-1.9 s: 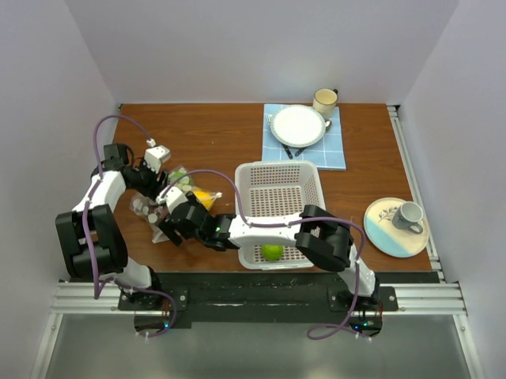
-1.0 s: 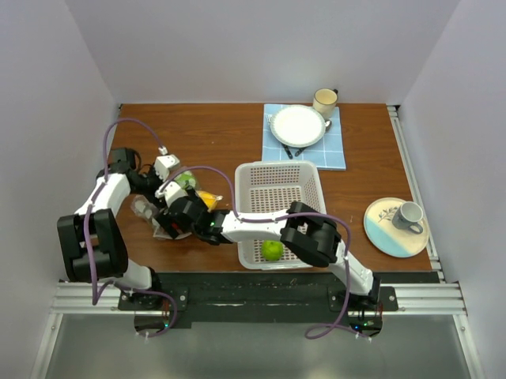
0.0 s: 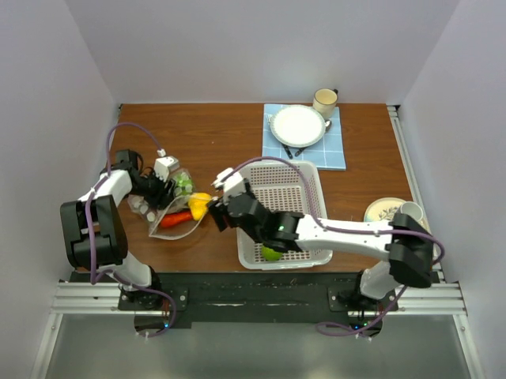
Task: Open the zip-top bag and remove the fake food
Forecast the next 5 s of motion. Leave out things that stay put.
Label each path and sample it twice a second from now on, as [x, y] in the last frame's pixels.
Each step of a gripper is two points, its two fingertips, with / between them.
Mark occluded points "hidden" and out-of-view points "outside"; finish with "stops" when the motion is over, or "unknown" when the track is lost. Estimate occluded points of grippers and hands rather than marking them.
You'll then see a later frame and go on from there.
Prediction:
pink toy peach: hidden [286, 195] [295, 189] stops
yellow toy pear: [200, 205] [199, 208] hidden [201, 206] [203, 200] [205, 202] [204, 199] [204, 195] [199, 201] [234, 203] hidden
orange toy carrot: [179, 217] [178, 218] [177, 219] [177, 219] hidden [180, 222] hidden [186, 220] [185, 220] [190, 217] [191, 216]
dark red toy plum: hidden [152, 217] [152, 217] [152, 217] [154, 219] [158, 223] [159, 223] [164, 224] stops
robot's left gripper: [167, 199]/[176, 206] [171, 195]/[171, 195] [171, 195]/[171, 195] [171, 195]/[171, 195] [171, 196]/[171, 196] [171, 198]/[171, 198] [171, 198]/[171, 198] [171, 200]/[171, 200] stops
robot's right gripper: [215, 209]/[235, 195] [237, 207]/[263, 193] [188, 237]/[205, 221] [174, 236]/[194, 218] [174, 215]/[198, 200] [192, 224]/[215, 209] [187, 206]/[212, 195] [195, 201]/[219, 194] [201, 210]/[212, 206] [232, 219]/[244, 213] [256, 213]/[285, 209]

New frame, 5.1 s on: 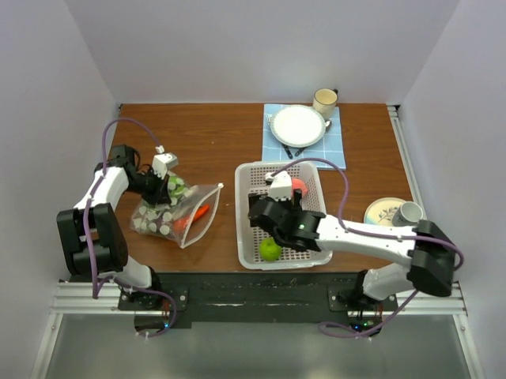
orange toy carrot: [191, 216] [191, 216] hidden hidden hidden [181, 229] [179, 228] [179, 228] [179, 228] [183, 226] [198, 219]
robot's right gripper: [256, 210]/[285, 206] [197, 231]/[211, 214] [196, 222]/[209, 205] [184, 232]/[194, 211] [178, 241]/[185, 220] [183, 232]/[183, 231] [193, 240]/[196, 229] [183, 233]/[188, 214] [183, 235]/[188, 220] [188, 236]/[190, 230] [203, 225]/[207, 219]

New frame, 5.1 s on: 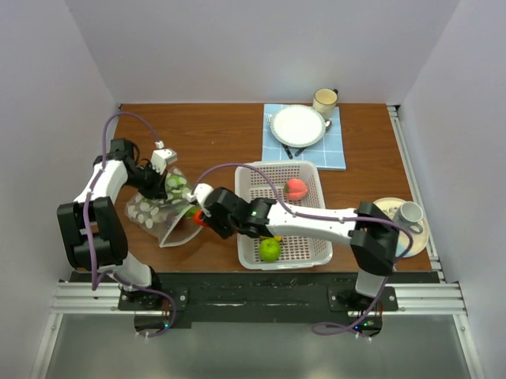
clear polka-dot zip-top bag: [167, 209] [171, 208] [173, 209] [176, 211] [176, 211] [176, 211] [176, 210] [173, 210] [174, 213] [173, 217] [171, 220]
white plastic basket: [282, 215] [297, 215] stops
green toy apple: [270, 249] [288, 251] [295, 252] [295, 252] [295, 252] hidden [295, 252] stops
pink toy peach: [296, 189] [303, 189] [305, 191] stops
orange toy carrot: [202, 218] hidden hidden [300, 214] stops
dark red toy plum: [163, 224] [175, 225] [172, 225] [168, 226] [168, 226] [168, 226] [168, 226] [166, 228] hidden hidden hidden
small green toy watermelon: [176, 186] [177, 184] [181, 186] [186, 189] [186, 189] [186, 189] [186, 190] [182, 190] [183, 198] [184, 206] [185, 208]
robot's left gripper: [167, 197]/[167, 197] [166, 191]/[166, 191] [170, 191]/[170, 191] [171, 172]/[171, 172] [153, 180]/[157, 183] [152, 179]/[168, 187] [151, 172]/[167, 182] [161, 184]/[171, 190] [167, 191]/[167, 191] [170, 198]/[170, 198] [167, 197]/[169, 199]
robot's right gripper: [216, 228]/[220, 223] [271, 218]/[278, 215] [278, 226]/[297, 218] [213, 251]/[228, 237] [192, 257]/[206, 241] [184, 247]/[200, 230] [185, 235]/[200, 220] [184, 232]/[200, 217] [182, 231]/[199, 217] [178, 237]/[196, 222] [172, 251]/[188, 232]

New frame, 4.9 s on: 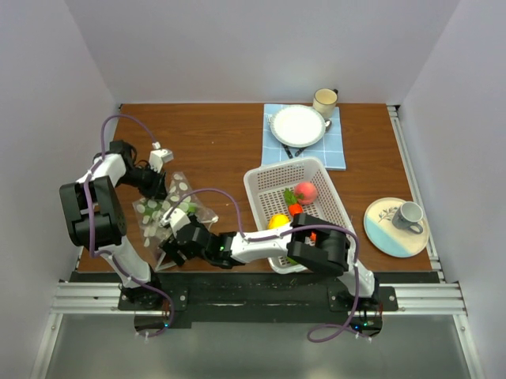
clear polka-dot zip-top bag: [170, 220] [175, 220] [176, 219] [181, 208] [179, 206] [180, 206] stops
orange toy carrot: [300, 214] [300, 214] [300, 214] [300, 214] [300, 214] hidden [313, 213] stops
grey toy fish: hidden hidden hidden [196, 212] [228, 216] hidden [287, 210] [287, 210] hidden hidden [289, 212]
dark red toy plum: hidden hidden hidden [190, 238] [211, 264] [213, 264] [213, 264] hidden hidden hidden hidden
robot's left gripper: [167, 197]/[169, 199] [171, 198]/[172, 199] [171, 196]/[172, 197] [168, 189]/[169, 190] [165, 185]/[165, 185] stops
robot's right gripper: [171, 251]/[188, 232] [185, 243]/[200, 224] [193, 235]/[195, 233] [210, 228]/[211, 226] [254, 228]/[255, 226] [288, 215]/[308, 208] [241, 223]/[265, 202] [209, 271]/[222, 245] [206, 278]/[217, 254] [216, 236]/[225, 223] [259, 186]/[276, 178]

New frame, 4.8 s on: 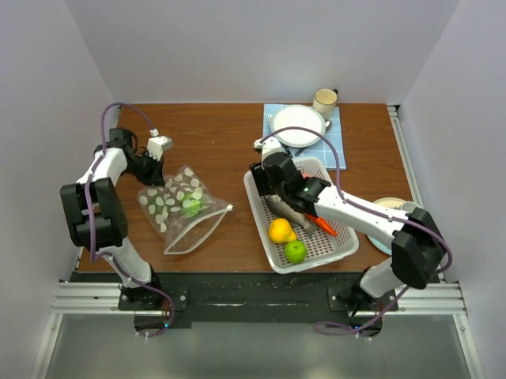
clear polka-dot zip-top bag: [180, 210] [180, 210] [181, 212] [180, 216] [179, 223] [179, 225] [178, 223] stops
green-yellow toy mango: [159, 207] [161, 209] [176, 225] [183, 236] [175, 238] [171, 239] [173, 240] [174, 240] [172, 238] [170, 239] [168, 241]
small green toy watermelon: [191, 206] [192, 207] [200, 211] [202, 214] [194, 215] [188, 216] [184, 215] [183, 215] [183, 215] [185, 212] [186, 211]
robot's left gripper: [164, 184]/[164, 184] [163, 184]/[164, 184] [164, 175]/[164, 176] [167, 190]/[167, 190] [174, 201]/[174, 201] [175, 209]/[175, 209] [173, 206]/[173, 206] stops
robot's right gripper: [257, 181]/[272, 175] [246, 189]/[272, 176] [214, 252]/[231, 228] [193, 243]/[212, 221] [182, 250]/[200, 228] [174, 255]/[192, 233] [180, 260]/[194, 243] [183, 271]/[194, 257] [177, 250]/[191, 235] [167, 245]/[186, 225] [164, 252]/[182, 231]

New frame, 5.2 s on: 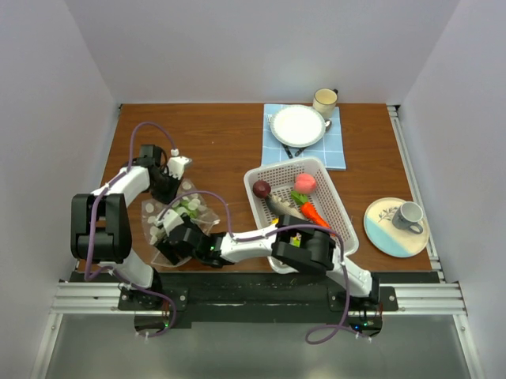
clear polka-dot zip-top bag: [176, 221] [179, 220] [182, 220] [181, 220] [180, 219] [180, 217] [179, 216] [180, 218] [182, 220] [183, 214] [184, 204]
green-yellow toy mango: [168, 242] [208, 224] [266, 196] hidden [272, 213] stops
small green toy watermelon: [186, 211] [187, 209] [187, 209] [187, 209] [187, 209] [187, 209] hidden [185, 210] [204, 210] [248, 220] [302, 239]
robot's left gripper: [174, 204]/[174, 204] [173, 204]/[173, 204] [172, 203]/[172, 203] [171, 203]/[171, 203] [171, 204]/[171, 204] [171, 204]/[171, 204] [175, 207]/[175, 207] [176, 210]/[176, 210] [175, 208]/[175, 208] [173, 198]/[173, 198] [168, 160]/[190, 171]
robot's right gripper: [167, 249]/[183, 231] [200, 239]/[216, 223] [262, 205]/[291, 198] [232, 229]/[257, 210] [202, 247]/[223, 226] [178, 244]/[198, 223] [175, 224]/[196, 205] [177, 222]/[193, 208] [193, 226]/[210, 209] [253, 207]/[275, 196] [273, 199]/[302, 191]

